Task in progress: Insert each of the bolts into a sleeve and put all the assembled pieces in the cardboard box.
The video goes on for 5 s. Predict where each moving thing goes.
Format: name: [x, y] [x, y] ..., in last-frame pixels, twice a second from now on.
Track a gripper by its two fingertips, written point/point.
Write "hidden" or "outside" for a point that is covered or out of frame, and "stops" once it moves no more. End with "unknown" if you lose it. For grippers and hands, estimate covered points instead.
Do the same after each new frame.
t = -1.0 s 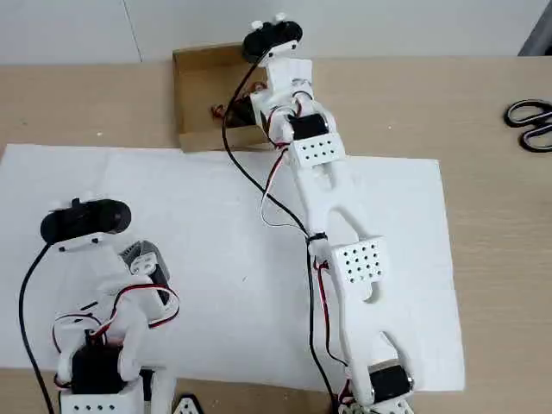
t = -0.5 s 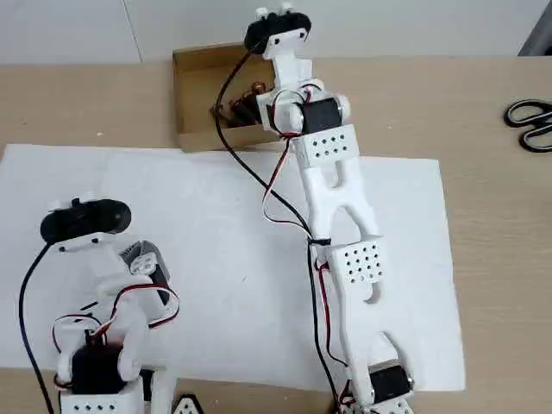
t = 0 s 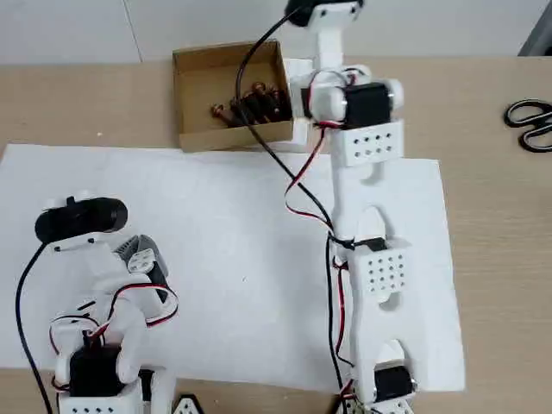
left gripper: [116, 254]/[136, 238] [122, 251]/[146, 234] [126, 249]/[152, 232] [131, 251]/[154, 236] [143, 255]/[160, 246] [154, 260]/[166, 254] [161, 262]/[170, 257] stops
right gripper: [309, 105]/[325, 102] [349, 147]/[366, 146] [371, 211]/[388, 211] [366, 271]/[381, 272] [364, 281]/[376, 282] [368, 297]/[379, 297] [370, 304]/[380, 304] stops

